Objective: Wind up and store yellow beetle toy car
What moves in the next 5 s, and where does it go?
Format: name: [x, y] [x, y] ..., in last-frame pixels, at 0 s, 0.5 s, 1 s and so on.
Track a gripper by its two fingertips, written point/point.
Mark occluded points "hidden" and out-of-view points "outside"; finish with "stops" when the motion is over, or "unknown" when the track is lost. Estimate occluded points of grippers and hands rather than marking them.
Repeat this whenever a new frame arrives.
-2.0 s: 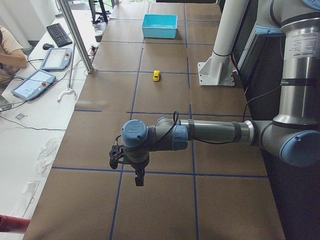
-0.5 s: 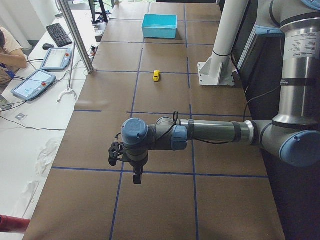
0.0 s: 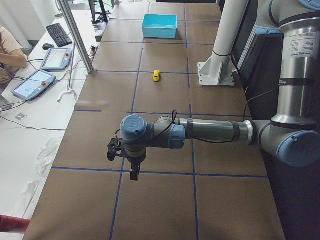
robot's left gripper: [136, 177]/[140, 158] [127, 152]/[134, 137] [120, 125]/[130, 113] [132, 98]/[143, 90] [148, 76]/[159, 70] [154, 61]/[165, 56] [152, 57]/[164, 54] [151, 60]/[163, 60] [152, 65]/[164, 67] [151, 70]/[162, 72] [149, 72]/[160, 74]

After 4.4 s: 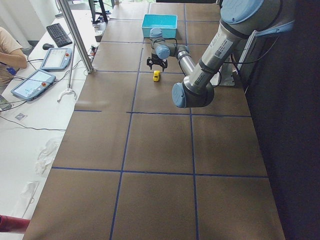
robot's left gripper: [152, 69]/[163, 71] [150, 72]/[161, 74] [149, 73]/[160, 75] [151, 75]/[161, 76] [152, 75]/[160, 76] [153, 74]/[158, 74] [151, 73]/[156, 73] stops
robot's right gripper: outside outside outside outside [164, 2]/outside [164, 1]/outside [164, 0]/outside outside stops

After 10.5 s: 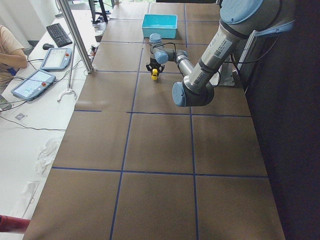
yellow beetle toy car: [154, 74] [155, 76] [155, 77] [155, 78] [155, 79] [155, 80] [155, 81] [155, 82] [155, 83] [155, 84] hidden
robot's left gripper: [152, 75]/[158, 75] [153, 76]/[158, 77] [153, 78]/[158, 78] [152, 79]/[158, 80] [152, 80]/[158, 80] [153, 81]/[158, 81] [153, 81]/[158, 82] [153, 82]/[158, 83] [153, 84]/[158, 84] [153, 84]/[158, 84] [151, 83]/[161, 84]

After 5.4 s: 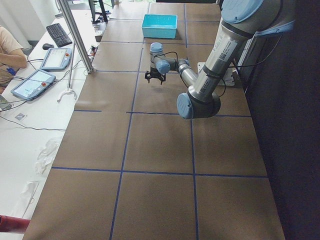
robot's left gripper: [150, 83]/[161, 84] [149, 82]/[160, 84] [149, 82]/[160, 84] [148, 82]/[159, 83] [140, 84]/[152, 85] [124, 96]/[137, 94] [110, 118]/[124, 112] [107, 146]/[120, 134] [119, 176]/[128, 158] [125, 182]/[131, 163] [125, 182]/[130, 163]
robot's right gripper: outside outside outside outside outside outside [155, 4]/[147, 0] [160, 21]/[150, 19] [164, 31]/[154, 30] [166, 38]/[157, 38] [167, 38]/[158, 39]

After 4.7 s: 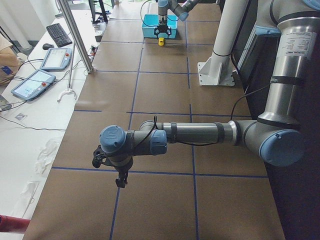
yellow beetle toy car: [162, 41] [162, 41] [162, 41] [162, 41] [162, 41] [161, 40] [160, 36] [161, 28] [163, 19] [163, 18] [160, 23]
robot's right gripper: [167, 39]/[157, 39] [167, 38]/[157, 38] [165, 37]/[156, 37] [166, 39]/[156, 39] [167, 41]/[157, 41] [165, 41]/[159, 42] [162, 37]/[158, 36] [158, 21]/[153, 20] [164, 16]/[159, 16] [165, 18]/[160, 18] [161, 23]/[156, 23]

